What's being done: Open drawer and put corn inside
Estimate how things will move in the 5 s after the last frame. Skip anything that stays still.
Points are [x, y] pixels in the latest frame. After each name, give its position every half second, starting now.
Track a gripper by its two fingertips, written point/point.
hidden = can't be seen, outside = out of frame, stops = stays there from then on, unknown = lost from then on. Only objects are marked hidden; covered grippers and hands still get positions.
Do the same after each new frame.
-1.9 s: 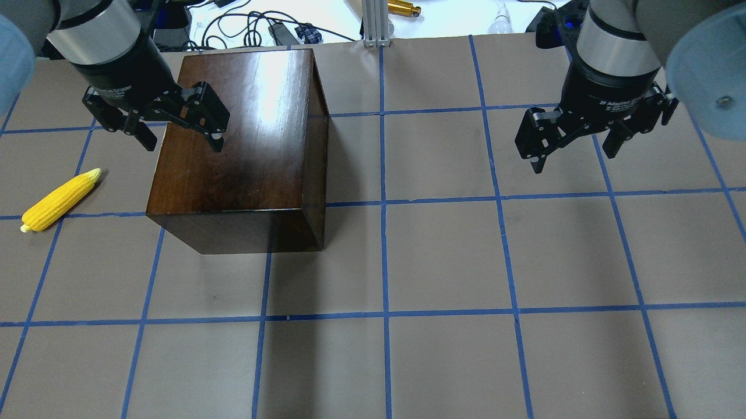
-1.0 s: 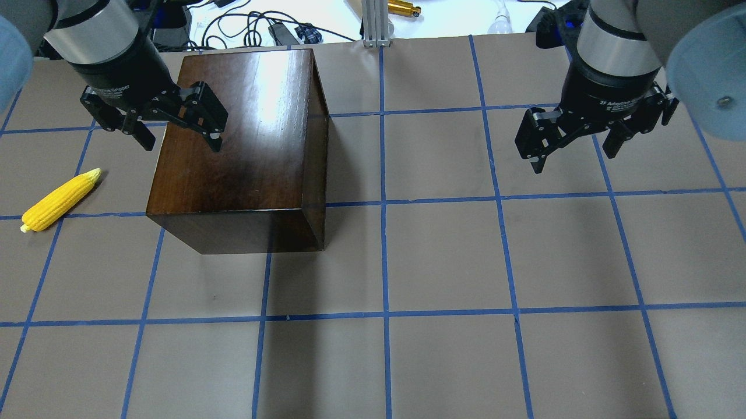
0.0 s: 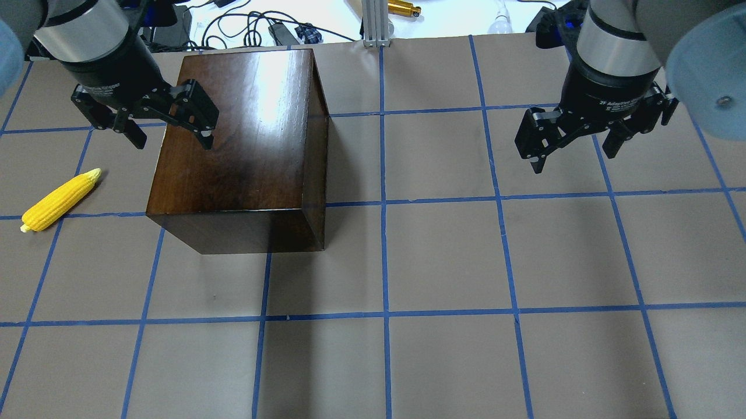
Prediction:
robot's left gripper: [144, 143]/[205, 143] [61, 146]/[121, 143] [11, 148]/[67, 147] [40, 152]/[87, 151] [71, 160]/[113, 158] [108, 154]/[143, 147] [128, 154]/[158, 144] [137, 155]/[166, 145] [146, 159]/[175, 149] stops

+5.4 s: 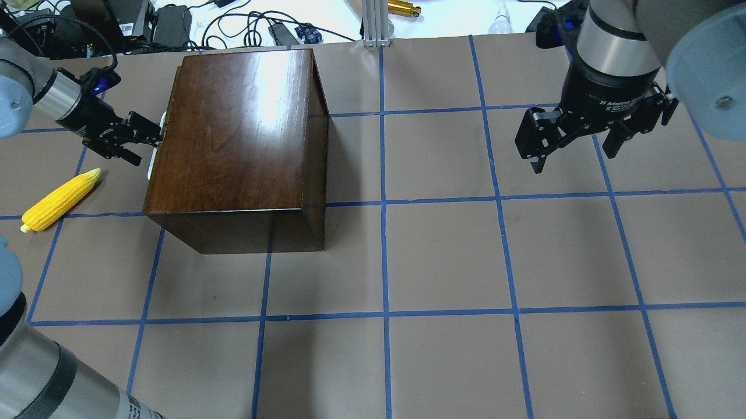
wooden drawer: [219, 148] [202, 150] [185, 152] [173, 153] [166, 154] stops
robot's left gripper: [141, 162]/[169, 151] [123, 165]/[151, 153] [104, 170]/[131, 158] [88, 174]/[115, 161] [79, 175]/[105, 163] [75, 173]/[102, 161] [52, 162]/[83, 151] [18, 159]/[56, 154] [9, 163]/[49, 164] [18, 174]/[56, 176] [32, 190]/[68, 191]

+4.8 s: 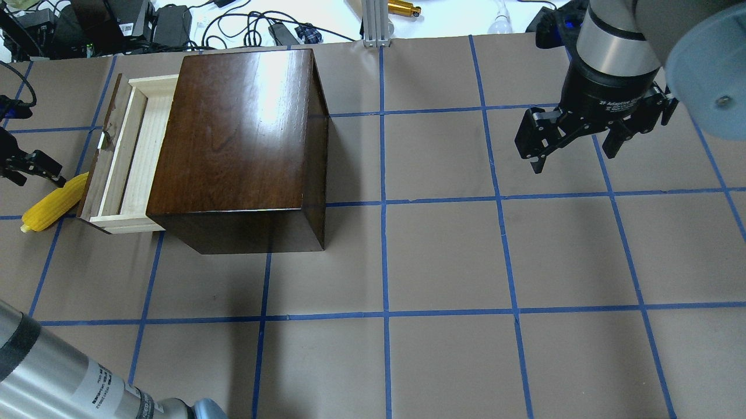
yellow corn cob: [59, 200] [59, 201] [56, 202] [55, 201] [53, 198] [51, 196] [43, 189] [25, 174] [8, 161] [50, 135] [87, 119]
robot's left gripper: [27, 185]/[64, 186] [41, 200]/[75, 200] [45, 204]/[79, 204] [47, 204]/[79, 204] [58, 206]/[74, 206] [59, 205]/[73, 206] [62, 203]/[64, 203] [45, 188]/[47, 188] [28, 171]/[30, 171] [58, 147]/[60, 147] [119, 135]/[121, 135]

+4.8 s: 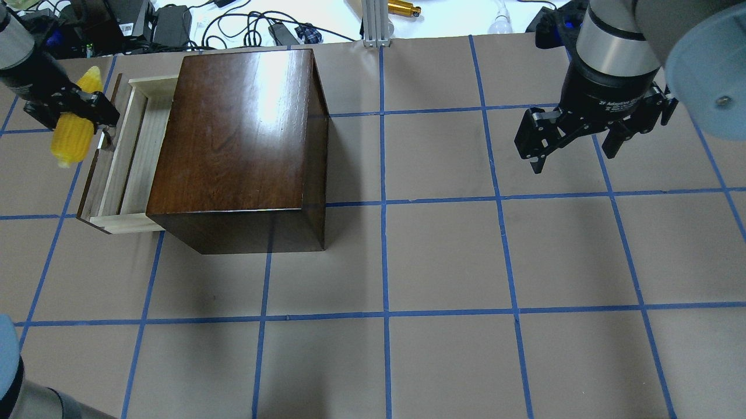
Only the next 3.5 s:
yellow corn cob: [77, 119] [105, 120] [121, 126] [132, 141] [136, 148] stops
robot's left gripper: [98, 137]/[101, 137] [138, 138]/[140, 138] [134, 140]/[144, 139] [113, 137]/[154, 131] [106, 132]/[151, 125] [123, 121]/[175, 111] [162, 124]/[220, 116] [171, 146]/[231, 140]

